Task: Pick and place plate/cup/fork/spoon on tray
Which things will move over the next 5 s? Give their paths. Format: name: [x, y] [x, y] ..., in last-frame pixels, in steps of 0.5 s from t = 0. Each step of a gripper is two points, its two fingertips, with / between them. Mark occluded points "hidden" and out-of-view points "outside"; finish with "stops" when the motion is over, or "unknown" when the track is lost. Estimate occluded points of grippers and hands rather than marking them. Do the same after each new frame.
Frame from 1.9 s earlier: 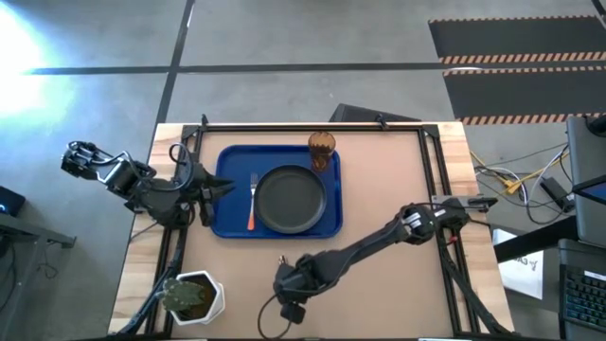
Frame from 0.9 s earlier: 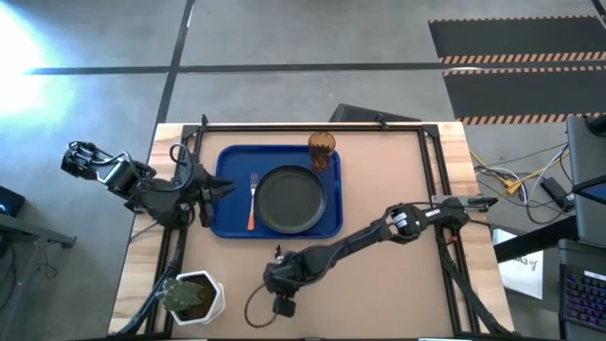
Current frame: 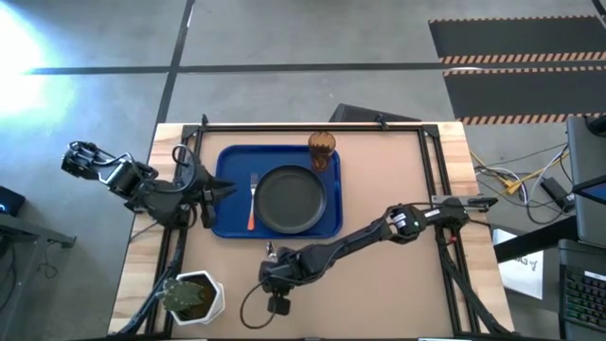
robot's left gripper: [229, 181]/[230, 185] [244, 208]/[245, 213] [257, 233]/[258, 237] [264, 255]/[266, 258] [263, 264]/[268, 272] [267, 266]/[276, 270] [270, 270]/[279, 274] [276, 273]/[281, 275] [270, 277]/[275, 279] [268, 278]/[273, 280] [275, 275]/[281, 277]
robot's right gripper: [270, 286]/[270, 286] [296, 251]/[296, 251] [320, 225]/[320, 225] [327, 221]/[328, 221] [337, 211]/[337, 211] [339, 210]/[339, 210] [340, 209]/[340, 209] [343, 192]/[343, 191] stops

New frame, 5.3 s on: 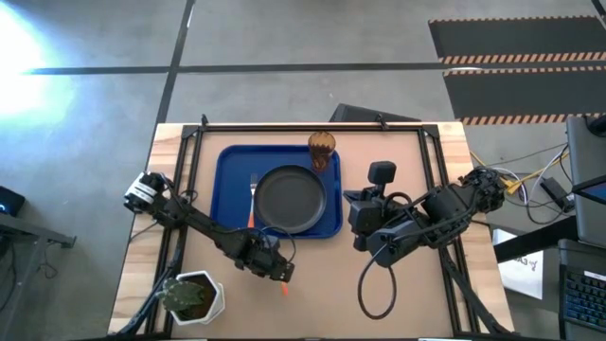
spoon with orange handle: [278, 270] [278, 270] [275, 273] [271, 276] [269, 278] [269, 278] [269, 278] [268, 278] [270, 267] [272, 258] [273, 257]
robot's left gripper: [273, 275]/[279, 277] [279, 272]/[284, 273] [278, 272]/[284, 273] [276, 277]/[276, 277] [264, 282]/[264, 282] [264, 281]/[266, 283] [263, 280]/[269, 283] [265, 277]/[265, 277] [273, 255]/[274, 255] [275, 247]/[275, 247] [275, 257]/[276, 257]
robot's right gripper: [345, 193]/[345, 193] [345, 197]/[345, 197] [344, 210]/[344, 210] stops

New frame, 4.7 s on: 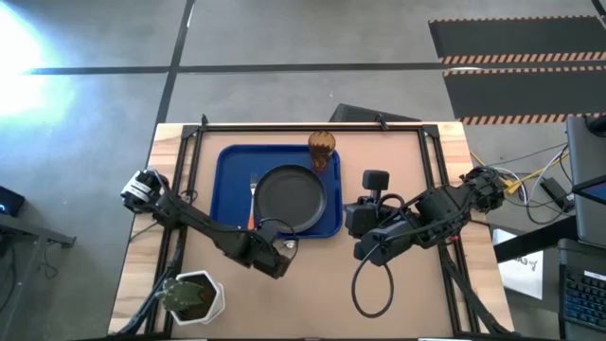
spoon with orange handle: [273, 258] [273, 256] [273, 255] [275, 254] [281, 245] [269, 218] [258, 212] [247, 206] [238, 201] stops
robot's left gripper: [273, 253]/[273, 253] [274, 254]/[277, 257] [269, 249]/[277, 255] [272, 251]/[275, 253] [292, 255]/[292, 256] [256, 211]/[256, 211] [242, 208]/[242, 208] [239, 202]/[239, 202] [240, 201]/[240, 201] stops

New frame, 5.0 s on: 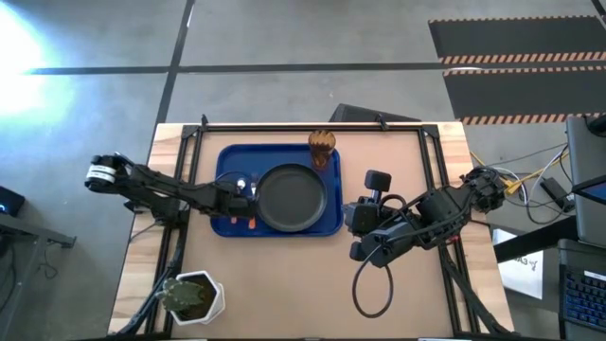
spoon with orange handle: [238, 202] [241, 202] [241, 202] [241, 202] [241, 202] [241, 202] [241, 202] [241, 202] [241, 202] [241, 203] [249, 209]
dark round plate: [291, 198] [291, 198] [291, 198] [291, 198] [291, 198] [291, 198] [291, 198] [291, 198] [291, 198] [292, 199] [299, 207]
amber translucent cup: [321, 150] [321, 150] [321, 150] [321, 150] [321, 150] [321, 150] [321, 150] [321, 150] [321, 150] [322, 150] [332, 157]
robot's left gripper: [240, 201]/[245, 201] [237, 197]/[243, 198] [238, 177]/[243, 178] [224, 153]/[228, 157] [179, 143]/[180, 149] [162, 142]/[162, 148] [184, 155]/[185, 160] [190, 155]/[192, 160] stops
robot's right gripper: [342, 208]/[342, 207] [342, 208]/[342, 207] [341, 207]/[341, 207] [289, 221]/[289, 221] [252, 226]/[252, 226] [237, 209]/[237, 209] [237, 202]/[237, 202] [318, 226]/[318, 226] [326, 232]/[326, 232] [330, 230]/[330, 230] [338, 238]/[338, 238]

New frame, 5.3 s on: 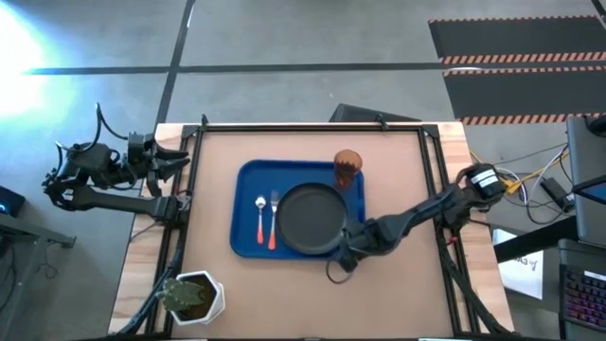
spoon with orange handle: [260, 220] [277, 236] [277, 236] [277, 236] [277, 236] [277, 236] [277, 236] [279, 236] [278, 236] [273, 235] [271, 236]
fork with orange handle: [274, 220] [290, 236] stops
blue tray: [298, 209] [315, 224] stops
dark round plate: [312, 219] [330, 235] stops
amber translucent cup: [347, 170] [365, 184] stops
robot's left gripper: [190, 155]/[191, 160] [191, 155]/[192, 161] [200, 161]/[202, 166] [258, 201]/[259, 206] [267, 215]/[269, 219] [267, 224]/[270, 228] [273, 223]/[276, 227] [280, 221]/[283, 225] [283, 222]/[286, 226] [269, 227]/[270, 228] [279, 225]/[279, 225]
robot's right gripper: [350, 252]/[350, 252] [370, 272]/[370, 272] [361, 258]/[361, 258] [348, 227]/[348, 227] [352, 224]/[352, 224] stops

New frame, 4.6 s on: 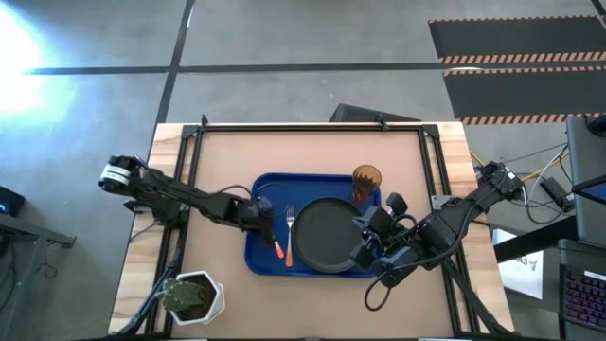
robot's left gripper: [272, 227]/[272, 228] [277, 225]/[277, 225] [282, 235]/[282, 235] [283, 245]/[283, 245] [274, 253]/[274, 253] [268, 255]/[268, 255] [277, 247]/[277, 247] [282, 241]/[282, 241] [287, 240]/[287, 240] stops

